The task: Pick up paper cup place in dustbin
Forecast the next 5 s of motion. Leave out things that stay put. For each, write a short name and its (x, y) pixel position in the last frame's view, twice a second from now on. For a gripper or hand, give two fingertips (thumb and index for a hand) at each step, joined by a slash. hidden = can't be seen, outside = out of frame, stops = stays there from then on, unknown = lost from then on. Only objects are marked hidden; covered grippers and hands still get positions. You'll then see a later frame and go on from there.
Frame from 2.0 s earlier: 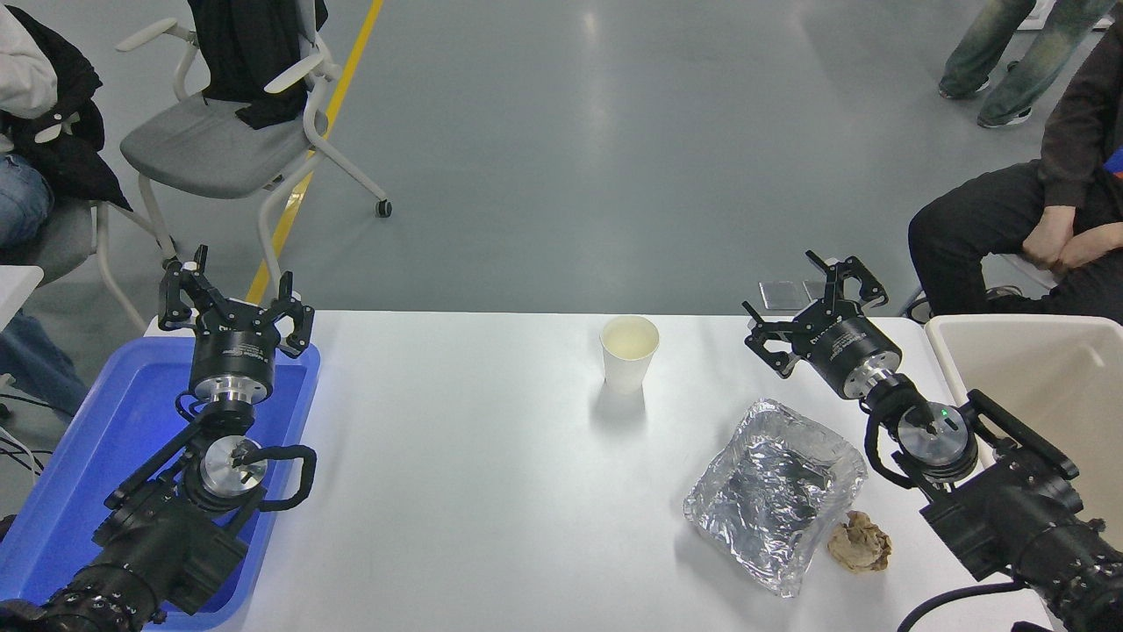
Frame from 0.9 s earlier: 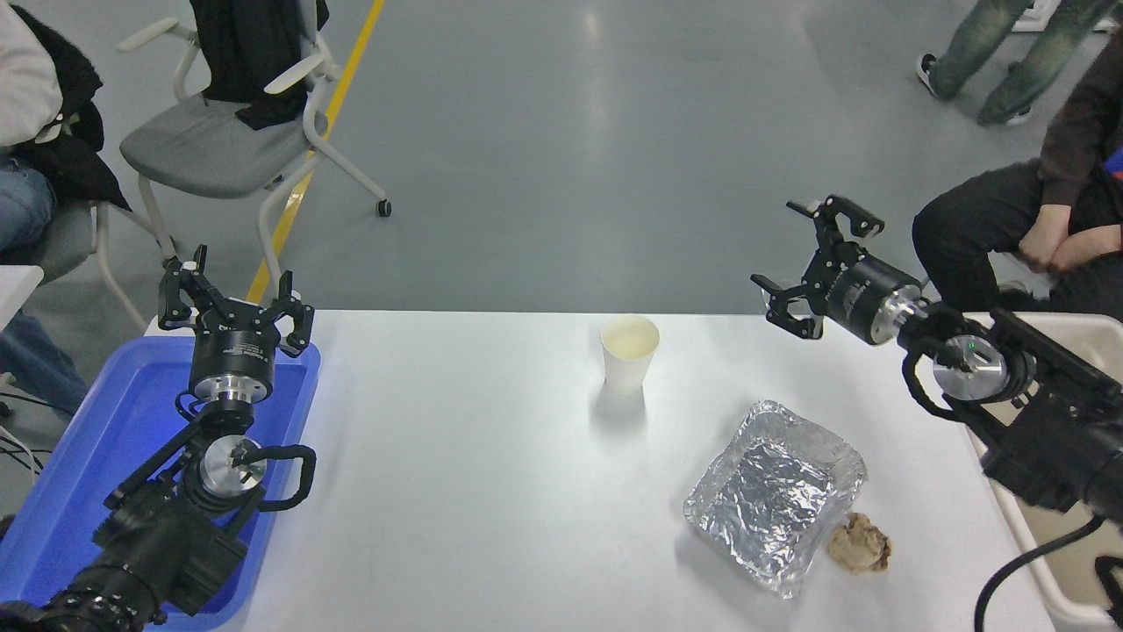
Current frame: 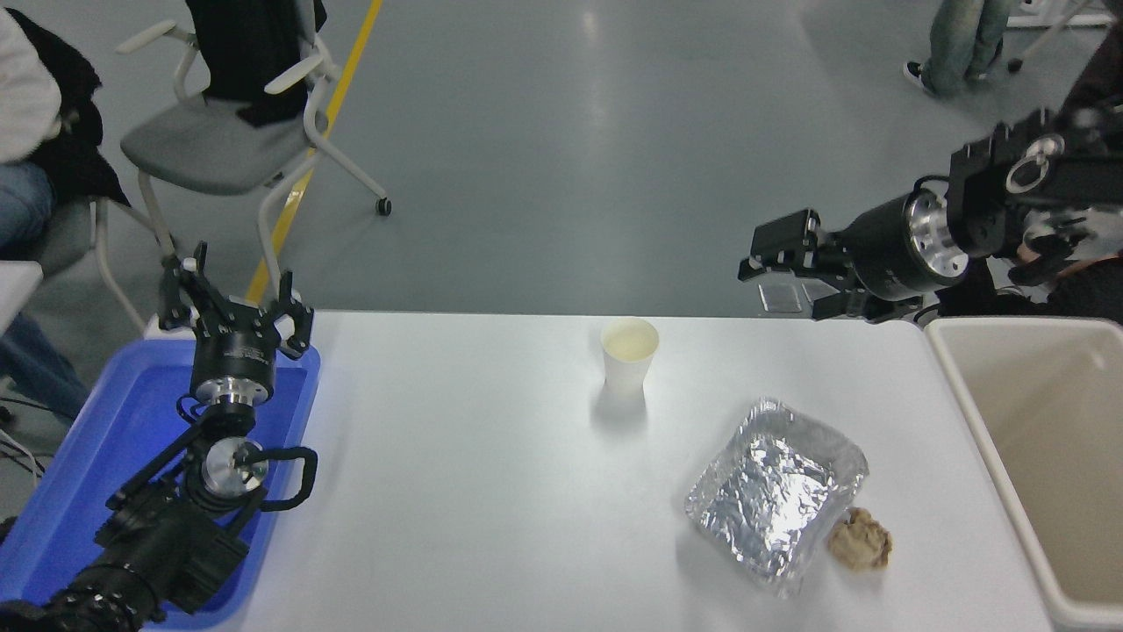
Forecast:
robot's right gripper: (754, 289)/(825, 318) (844, 340)/(947, 332) (828, 350)/(940, 338) (734, 269)/(827, 261) (625, 250)/(698, 254) (619, 296)/(683, 306) (644, 321)/(704, 335) (648, 328)/(707, 346) (654, 343)/(711, 362) (654, 345)/(697, 360) (670, 359)/(670, 359)

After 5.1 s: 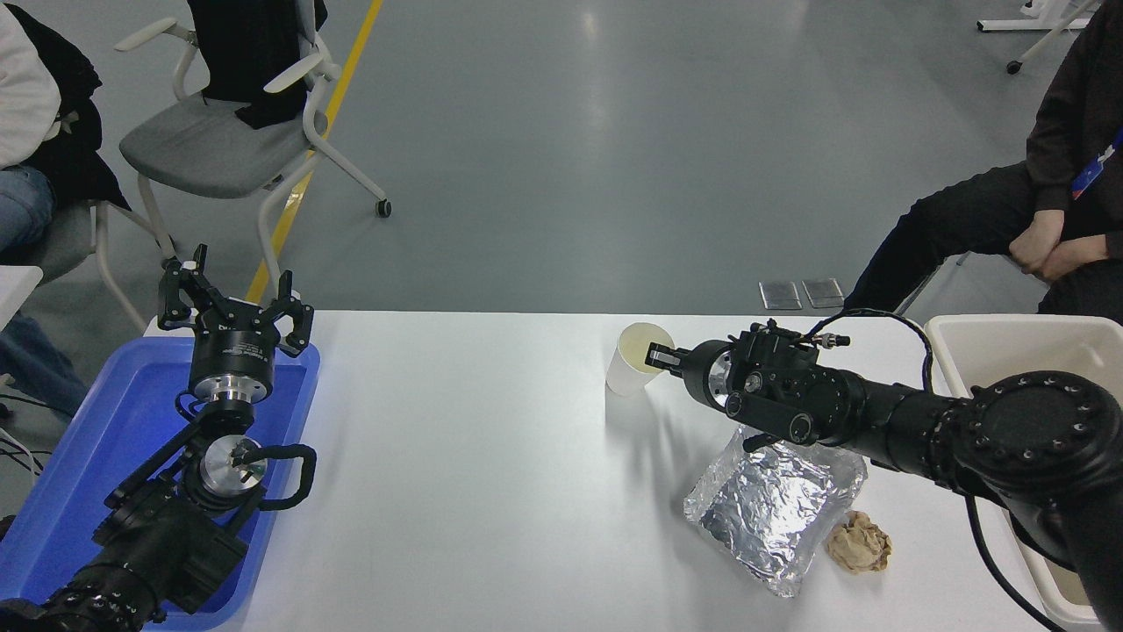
white paper cup: (639, 358) (621, 358) (672, 300) (737, 218) (812, 178) (956, 176) hidden (1093, 441) hidden hidden hidden
hand of person in white sweatshirt: outside outside outside outside outside outside outside (65, 126)/(58, 139) (110, 137)/(109, 152) (209, 156)/(212, 174) (394, 174)/(386, 186)
robot's right gripper: (669, 360)/(669, 360) (656, 359)/(656, 359) (692, 291)/(692, 291) (773, 187)/(773, 187) (841, 141)/(841, 141) (1091, 176)/(1091, 176) outside outside (1113, 446)/outside (1078, 437)/outside (1021, 371)/(1091, 413)

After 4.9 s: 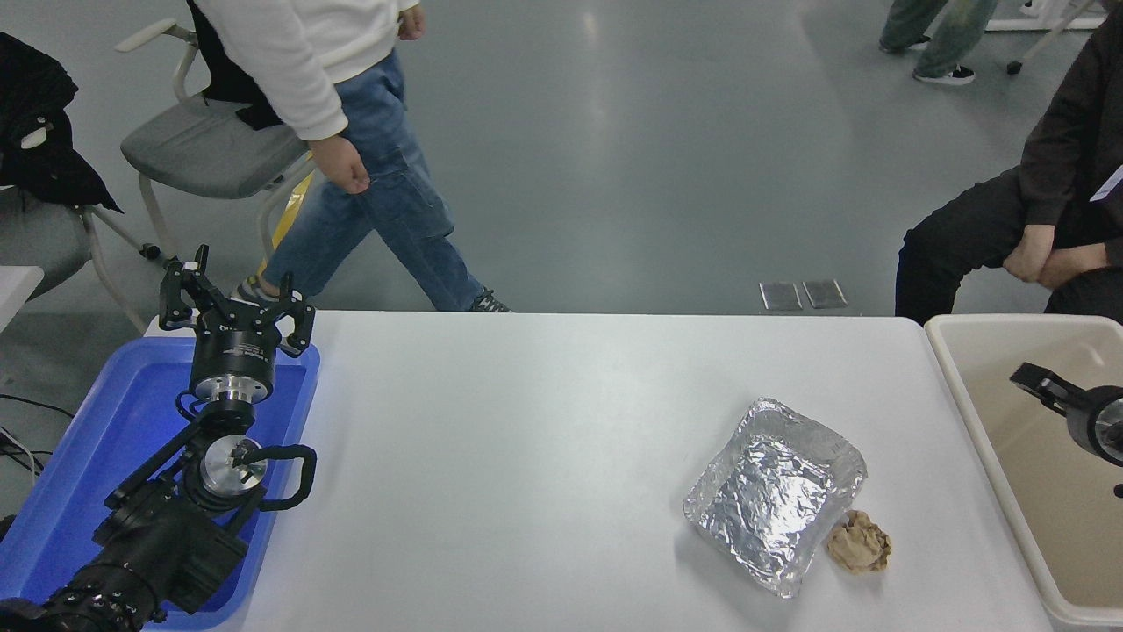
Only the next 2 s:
hand of person in white sweatshirt: (367, 177)/(360, 190) (502, 160)/(493, 172) (656, 252)/(652, 268) (669, 273)/(674, 289) (725, 263)/(726, 286)
robot's right gripper: (1030, 385)/(1100, 429) (967, 324)/(1041, 352) (851, 307)/(935, 304) (742, 367)/(833, 350) (767, 358)/(866, 343)

